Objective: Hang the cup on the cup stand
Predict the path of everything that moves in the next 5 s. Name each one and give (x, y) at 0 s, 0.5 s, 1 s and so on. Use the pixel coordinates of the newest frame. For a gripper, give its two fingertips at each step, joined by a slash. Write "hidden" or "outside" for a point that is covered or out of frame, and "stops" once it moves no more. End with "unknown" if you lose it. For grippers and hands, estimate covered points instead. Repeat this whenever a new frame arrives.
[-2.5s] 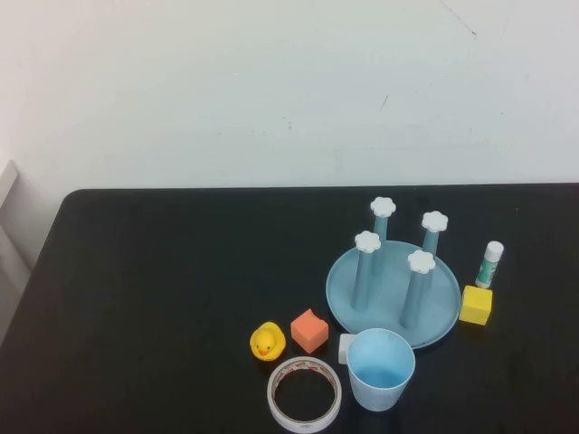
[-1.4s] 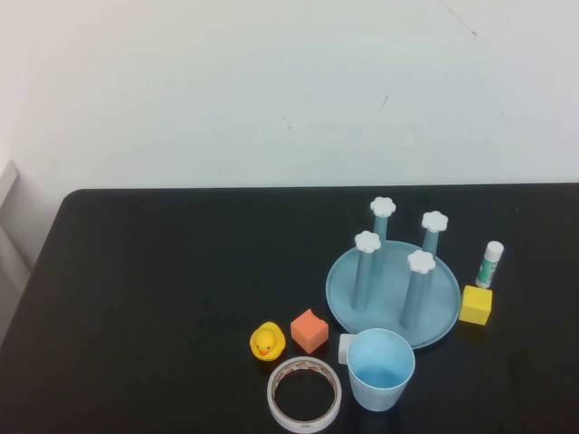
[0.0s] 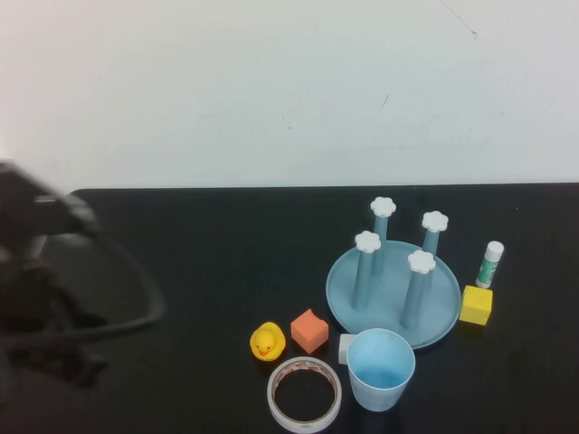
light blue plastic cup: (380, 369) (380, 369) (380, 369) (375, 365) (348, 346) (322, 327) (294, 288) (264, 218) (253, 188) stops
robot's left gripper: (94, 321)/(94, 321) (258, 314)/(258, 314) (334, 308)/(375, 341) (350, 347)/(376, 365) (361, 341)/(361, 341) (328, 295)/(329, 296) (221, 240)/(222, 240) (192, 173)/(193, 174) (212, 174)/(213, 174) stops
robot's right gripper: outside outside outside outside outside outside outside outside (542, 213)/(536, 260) (367, 125)/(381, 172) (288, 112)/(308, 159)

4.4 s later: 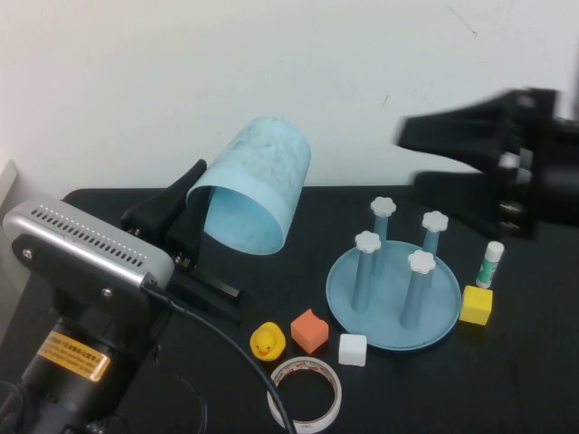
light blue plastic cup: (253, 186) (253, 185) (250, 184) (239, 184) (240, 187) (287, 138) (330, 121) (365, 153) (390, 178) (379, 176) (379, 199)
robot's left gripper: (213, 173)/(214, 173) (213, 173)/(214, 173) (211, 171)/(212, 171) (207, 169)/(208, 170) (198, 171)/(230, 187) (200, 178)/(238, 199) (200, 271)/(214, 282) (207, 357)/(207, 357) (207, 365)/(207, 365) (207, 370)/(207, 370) (206, 370)/(206, 370)
robot's right gripper: (400, 133)/(410, 181) (297, 116)/(316, 162) (265, 121)/(288, 168) (245, 122)/(269, 172) (235, 135)/(259, 180) (271, 74)/(294, 114) (333, 69)/(363, 58) (374, 139)/(408, 112) (363, 169)/(394, 144) (352, 167)/(381, 141) (354, 187)/(382, 163)

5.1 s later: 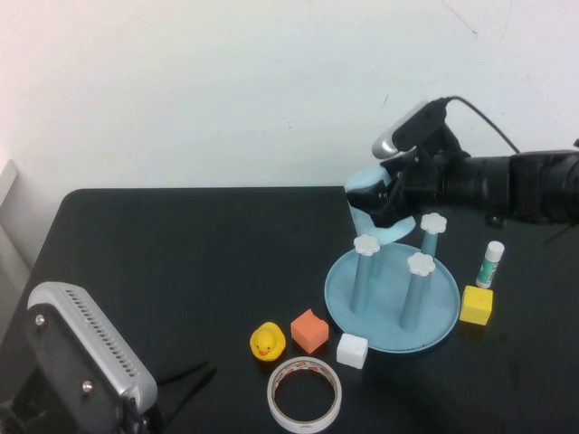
light blue plastic cup: (380, 205) (380, 236) stops
robot's left gripper: (206, 370)/(206, 370) (200, 400)/(200, 400) (43, 406)/(43, 406) outside outside stops
robot's right gripper: (354, 197)/(382, 173) (358, 183)/(390, 160) (417, 82)/(418, 81) (530, 172)/(530, 172) outside outside outside outside outside stops

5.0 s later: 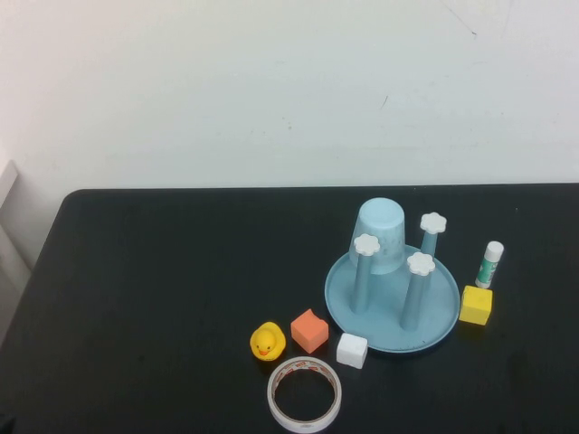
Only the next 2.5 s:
robot's left gripper: outside outside/(0, 387) outside outside stops

